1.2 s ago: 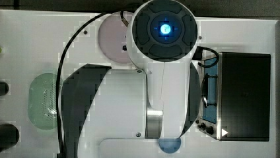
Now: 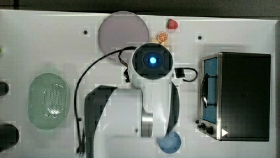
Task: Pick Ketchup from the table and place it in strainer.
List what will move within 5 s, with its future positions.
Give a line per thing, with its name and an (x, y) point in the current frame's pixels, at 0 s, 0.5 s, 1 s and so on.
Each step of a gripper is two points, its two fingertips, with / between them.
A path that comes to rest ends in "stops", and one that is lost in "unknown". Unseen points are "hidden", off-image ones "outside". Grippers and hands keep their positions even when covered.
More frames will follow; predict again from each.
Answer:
red ketchup bottle: hidden (137, 84) (137, 84) (137, 84) (140, 84) (142, 83) (138, 82) (118, 87) (84, 93) (47, 98) (48, 101)
gripper: (154, 95)/(134, 80) (154, 90)/(133, 89) (155, 87)/(134, 89) (152, 92)/(134, 94) (148, 96)/(135, 98) (150, 95)/(136, 96) (152, 95)/(135, 97) (125, 98)/(106, 101) (87, 99)/(69, 102) (51, 109)/(34, 110) (47, 111)/(31, 110)

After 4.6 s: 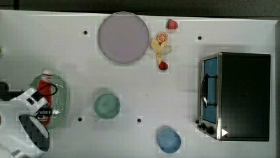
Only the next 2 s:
red ketchup bottle: (44, 99) (49, 101) (54, 103) stops
gripper: (48, 110)/(31, 110) (48, 112)/(32, 111) (55, 111)/(34, 109) (52, 104)/(29, 98) (67, 89)/(42, 73)

